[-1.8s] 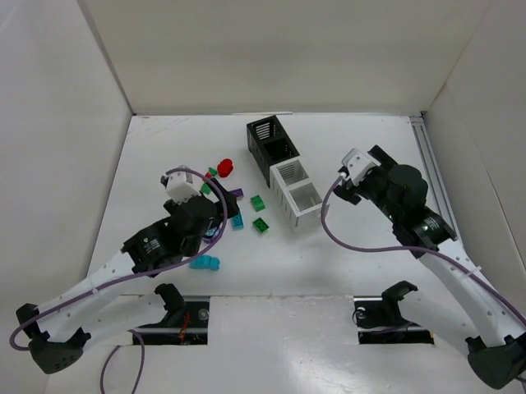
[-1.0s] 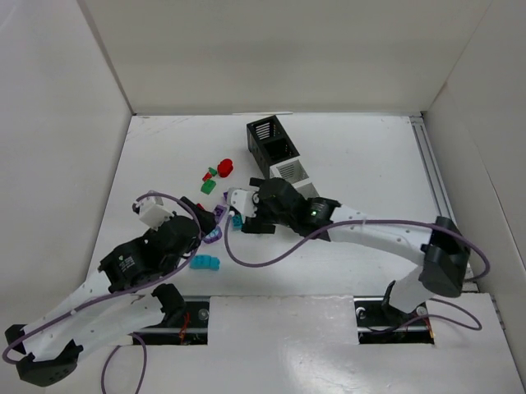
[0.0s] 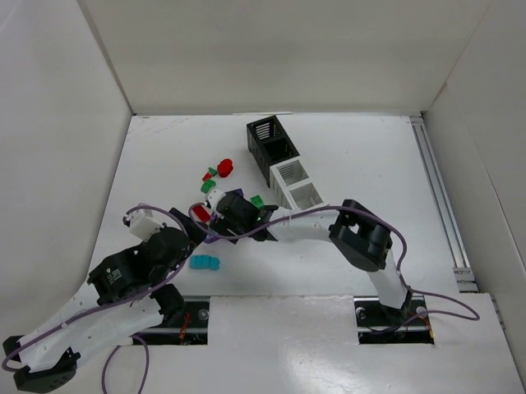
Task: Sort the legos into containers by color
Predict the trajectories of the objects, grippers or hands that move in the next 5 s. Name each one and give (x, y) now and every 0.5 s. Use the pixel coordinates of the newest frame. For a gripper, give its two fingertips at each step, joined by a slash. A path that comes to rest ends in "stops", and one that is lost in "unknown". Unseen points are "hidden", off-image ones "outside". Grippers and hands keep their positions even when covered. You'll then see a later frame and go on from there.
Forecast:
teal rectangular lego brick: hidden hidden hidden (238, 185) hidden hidden hidden hidden hidden hidden (269, 138)
robot's left gripper: (183, 246)/(205, 224) (184, 246)/(205, 224) (184, 246)/(205, 224) (187, 238)/(209, 219) (200, 228)/(226, 209) (187, 200)/(211, 179) (182, 204)/(206, 185) (183, 243)/(205, 220) (191, 261)/(210, 236) (202, 268)/(214, 241) (202, 275)/(212, 251)
robot's right gripper: (229, 229)/(242, 210) (233, 223)/(239, 215) (234, 215)/(238, 205) (244, 198)/(242, 187) (264, 177)/(262, 166) (274, 123)/(276, 112) (275, 129)/(277, 120) (273, 136)/(276, 113) (286, 135)/(292, 107) (289, 155)/(297, 129) (295, 154)/(303, 130)

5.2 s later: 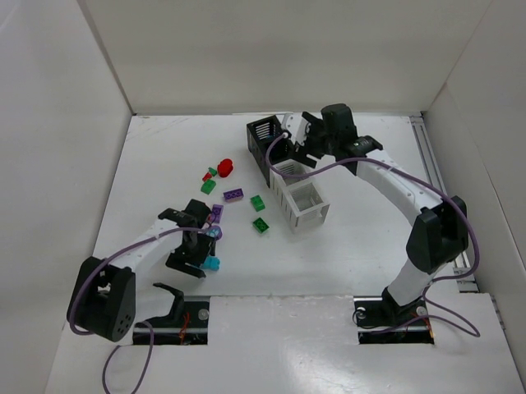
wide teal lego brick: (200, 262) (203, 254) hidden hidden hidden hidden hidden (266, 136) stops
small teal lego piece: (215, 263) (215, 265) (215, 265) (215, 265) (215, 265) (215, 265) (215, 265) (215, 265) (215, 265) (215, 265) (223, 232)
robot's left gripper: (203, 274)/(211, 256) (206, 260)/(209, 252) (220, 192)/(228, 187) (266, 105)/(274, 105) (265, 112)/(272, 113) (257, 123)/(276, 124) (237, 123)/(267, 123) (188, 195)/(216, 179) (186, 214)/(212, 196) (184, 217)/(209, 198) (187, 220)/(213, 200)
robot's right gripper: (297, 155)/(305, 131) (299, 159)/(307, 135) (305, 161)/(317, 134) (329, 166)/(347, 137) (336, 169)/(355, 141) (334, 173)/(351, 146) (300, 190)/(308, 160) (239, 267)/(226, 241) (223, 275)/(213, 253) (215, 272)/(210, 262) (217, 257)/(213, 246)

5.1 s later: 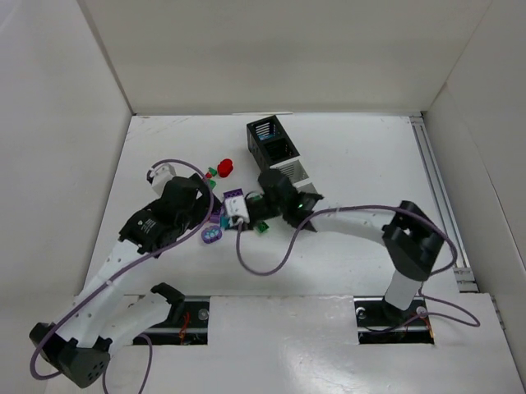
small teal lego piece: (225, 222) (264, 143) hidden hidden hidden hidden hidden hidden hidden hidden hidden
red rectangular lego brick: hidden (201, 213) (201, 213) (201, 213) (201, 213) (201, 213) hidden hidden (280, 134) (280, 154) hidden
robot's left gripper: (191, 218)/(217, 199) (189, 198)/(215, 182) (190, 181)/(216, 168) (190, 186)/(216, 174) (184, 228)/(206, 210) (191, 224)/(203, 211) (191, 206)/(197, 200) (246, 131)/(254, 129) (278, 132)/(285, 133) (273, 134)/(290, 136) (221, 137)/(251, 126)
robot's right gripper: (224, 229)/(221, 217) (265, 133)/(267, 122) (266, 136)/(270, 123) (270, 136)/(276, 115) (286, 168)/(295, 141) (296, 168)/(307, 140) (309, 172)/(323, 144) (345, 170)/(368, 145) (356, 177)/(380, 154) (356, 179)/(380, 155) (303, 180)/(316, 151)

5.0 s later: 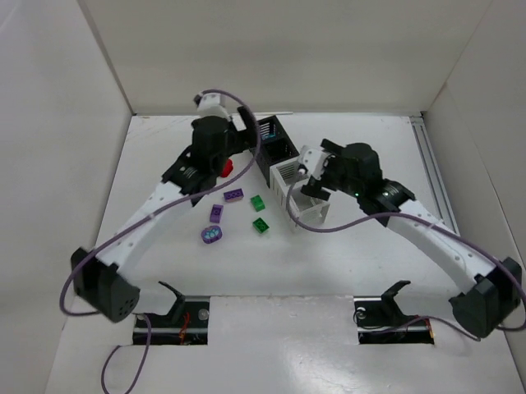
red rounded lego piece: (224, 167) (224, 167) hidden hidden hidden hidden (265, 130) (279, 153) (278, 158) stops
robot's left gripper: (227, 133)/(257, 126) (176, 221)/(194, 194) (170, 236)/(186, 208) (170, 237)/(186, 208) (171, 236)/(188, 208) (173, 221)/(194, 196) (174, 201)/(195, 180) (183, 187)/(207, 172) (187, 180)/(207, 172) (188, 183)/(206, 178) (202, 183)/(218, 181)
robot's right gripper: (309, 181)/(322, 152) (228, 179)/(231, 151) (220, 187)/(224, 163) (221, 180)/(228, 158) (217, 178)/(223, 162) (219, 177)/(224, 160) (263, 139)/(270, 120) (269, 153)/(278, 130) (275, 145)/(286, 119) (280, 151)/(290, 125) (281, 154)/(291, 129)

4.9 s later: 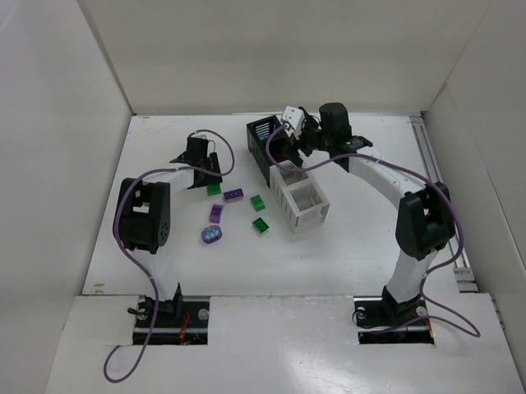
purple long lego brick: (233, 195) (233, 195) (233, 195) (233, 195) (233, 195) (233, 195) (233, 195) (233, 195) (233, 195) (233, 195) (240, 186)
robot's left gripper: (201, 184)/(217, 181) (208, 179)/(217, 178) (213, 179)/(217, 178) (214, 172)/(218, 171) (259, 128)/(263, 127) (275, 137)/(283, 137) (257, 145)/(286, 146) (193, 212)/(219, 194) (187, 240)/(206, 215) stops
robot's right gripper: (281, 154)/(291, 129) (282, 154)/(292, 129) (284, 156)/(294, 131) (287, 158)/(297, 131) (335, 146)/(356, 120) (344, 154)/(366, 131) (316, 162)/(330, 133) (249, 192)/(242, 163) (242, 210)/(232, 187) (235, 207)/(230, 191) (236, 202)/(233, 193)

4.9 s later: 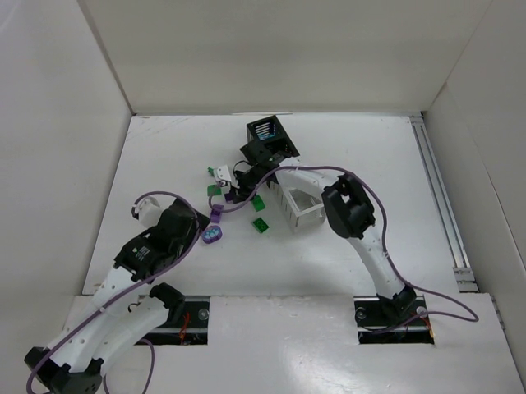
purple long lego brick: (233, 195) (274, 145) (290, 162) hidden hidden hidden hidden hidden hidden hidden hidden
purple short lego brick: (216, 213) hidden (216, 213) (216, 213) (222, 214) hidden hidden (290, 174) stops
robot's left gripper: (186, 242)/(206, 217) (198, 226)/(222, 208) (203, 210)/(229, 196) (206, 216)/(232, 207) (216, 212)/(225, 209) (229, 187)/(237, 185) (277, 146)/(285, 145) (280, 157)/(298, 157) (256, 166)/(287, 164) (194, 231)/(218, 210) (182, 248)/(201, 221)
robot's right gripper: (233, 202)/(231, 194) (270, 153)/(271, 141) (289, 171)/(290, 159) (294, 169)/(297, 143) (308, 172)/(315, 145) (331, 175)/(346, 145) (366, 170)/(393, 146) (369, 173)/(397, 150) (347, 180)/(366, 151) (250, 229)/(241, 199) (222, 240)/(210, 216)

